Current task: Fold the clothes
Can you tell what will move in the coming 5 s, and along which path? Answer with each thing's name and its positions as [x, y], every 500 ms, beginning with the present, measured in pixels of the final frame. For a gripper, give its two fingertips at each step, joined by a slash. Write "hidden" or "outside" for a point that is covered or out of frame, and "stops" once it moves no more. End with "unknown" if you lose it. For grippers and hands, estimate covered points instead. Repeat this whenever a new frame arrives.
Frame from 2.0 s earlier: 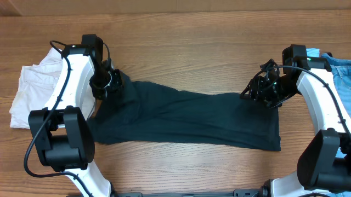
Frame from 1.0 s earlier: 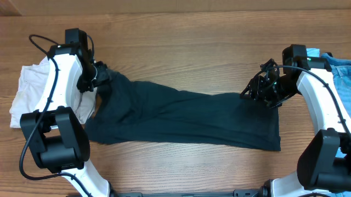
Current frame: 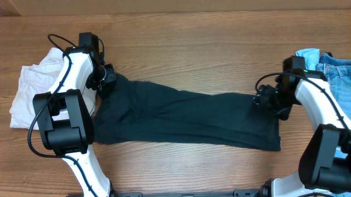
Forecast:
dark t-shirt: [179, 117] [179, 117] [179, 116] [178, 116] [177, 115] [177, 115] [177, 115] [183, 114] [196, 113] [197, 112] [187, 112]
robot's left gripper: [104, 86]/[112, 84] [99, 85]/[117, 79] [102, 81]/[120, 75] [101, 75]/[101, 75] [83, 69]/[98, 62] [65, 88]/[82, 82] [80, 82]/[100, 79] [69, 86]/[98, 84] [67, 86]/[100, 84] [66, 84]/[99, 82] [65, 83]/[99, 82]
robot's right gripper: [254, 103]/[272, 114] [267, 105]/[278, 115] [270, 110]/[271, 111] [278, 105]/[278, 105] [274, 104]/[285, 117] [272, 98]/[287, 117] [265, 115]/[280, 129] [258, 126]/[261, 129] [299, 105]/[299, 105] [242, 92]/[243, 93] [185, 109]/[195, 109]

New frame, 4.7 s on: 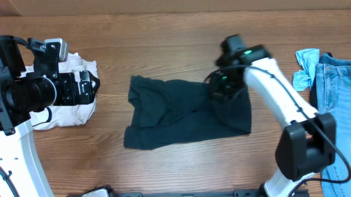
dark t-shirt: [189, 112] [185, 112] [184, 112] [184, 112] [184, 112] [184, 112] [182, 113] [165, 112] [151, 111] stops
robot's left gripper: [66, 83]/[99, 82] [65, 83]/[99, 82] [65, 79]/[99, 78] [66, 78]/[99, 77] [98, 108]/[119, 97] [128, 111]/[148, 107] [150, 113]/[151, 113] [114, 92]/[114, 92] [161, 103]/[172, 105] [135, 87]/[156, 88] [115, 104]/[121, 102]
robot's right gripper: [209, 97]/[209, 97] [194, 101]/[202, 102] [172, 98]/[172, 99] [187, 114]/[187, 114] [187, 137]/[187, 136] [204, 108]/[210, 107] [208, 109]/[214, 108] [226, 104]/[232, 104] [227, 106]/[233, 105] [227, 106]/[234, 106] [221, 106]/[229, 106]

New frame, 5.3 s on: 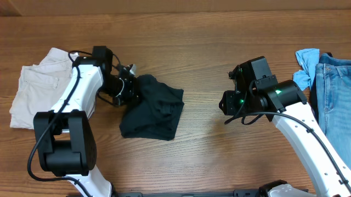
robot's left gripper: [145, 100]/[146, 100] [155, 116]/[156, 116] [163, 135]/[164, 135] [160, 127]/[162, 128] [120, 104]/[123, 103] [145, 122]/[145, 122] [150, 132]/[150, 132] [148, 118]/[148, 118] [152, 115]/[152, 115] [158, 124]/[158, 124] [132, 106]/[136, 106]
robot's right gripper: [221, 107]/[228, 107] [220, 105]/[228, 105] [219, 103]/[228, 103] [214, 98]/[225, 98] [178, 95]/[180, 94] [184, 96]/[186, 96] [184, 96]/[187, 96] [185, 97]/[187, 96] [185, 98]/[188, 98] [184, 98]/[187, 98] [166, 107]/[181, 101]

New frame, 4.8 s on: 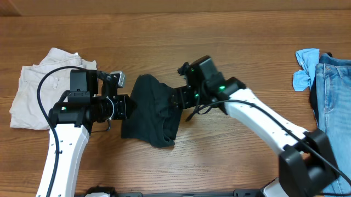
dark t-shirt: [152, 111] [152, 111] [159, 109] [159, 109] [166, 107] stops
robot's left gripper: [133, 104]/[136, 104] [131, 108]/[135, 108] [133, 111]/[136, 111] [132, 111]/[137, 111] [128, 114]/[135, 114] [133, 118]/[140, 117] [139, 122]/[139, 122] [139, 122]/[139, 122] [139, 123]/[140, 123] [129, 102]/[140, 101] [143, 103]/[150, 103]
robot's right gripper: [170, 101]/[183, 97] [166, 104]/[178, 98] [195, 81]/[211, 80] [182, 94]/[194, 92] [194, 97]/[207, 97] [177, 120]/[189, 119] [191, 131]/[191, 131] [175, 136]/[182, 134] [198, 132]/[205, 132] [184, 111]/[197, 109] [185, 119]/[187, 119]

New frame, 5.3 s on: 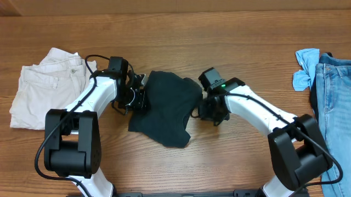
dark t-shirt: [166, 108] [165, 109] [165, 109] [169, 110] [184, 112] [186, 113] [201, 108] [216, 103] [216, 109] [216, 112] [216, 115]
robot's left gripper: [144, 107]/[149, 107] [142, 90]/[153, 91] [138, 98]/[152, 96] [137, 106]/[154, 103] [160, 113]/[165, 111] [141, 80]/[153, 82] [139, 80]/[151, 81] [145, 87]/[161, 87] [141, 90]/[160, 88] [173, 104]/[188, 101] [189, 112]/[204, 111]
robot's right gripper: [203, 118]/[209, 118] [198, 88]/[204, 89] [213, 93]/[227, 95] [212, 99]/[227, 102] [212, 101]/[224, 104] [188, 106]/[188, 107] [223, 109]/[223, 109] [200, 89]/[200, 89] [206, 121]/[207, 121] [221, 106]/[221, 106] [222, 117]/[222, 117]

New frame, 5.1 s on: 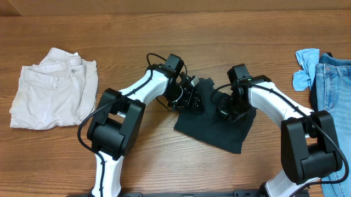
dark t-shirt: [216, 115] [185, 102] [153, 88] [107, 81] [61, 80] stops
robot's left gripper: [191, 110]/[203, 110] [203, 114]/[203, 114] [163, 87]/[164, 87] [79, 73]/[80, 73] [39, 89]/[44, 86] [3, 92]/[28, 73] [46, 116]/[46, 116] [41, 81]/[59, 72] [75, 112]/[114, 114] [75, 111]/[114, 111] [77, 109]/[115, 108]
robot's right gripper: [222, 117]/[222, 117] [225, 122]/[225, 122] [233, 97]/[233, 97] [232, 100]/[232, 100] [232, 101]/[232, 101] [232, 102]/[232, 102] [232, 104]/[232, 104] [230, 98]/[230, 98] [235, 73]/[262, 72] [235, 77]/[262, 76] [233, 78]/[261, 75]

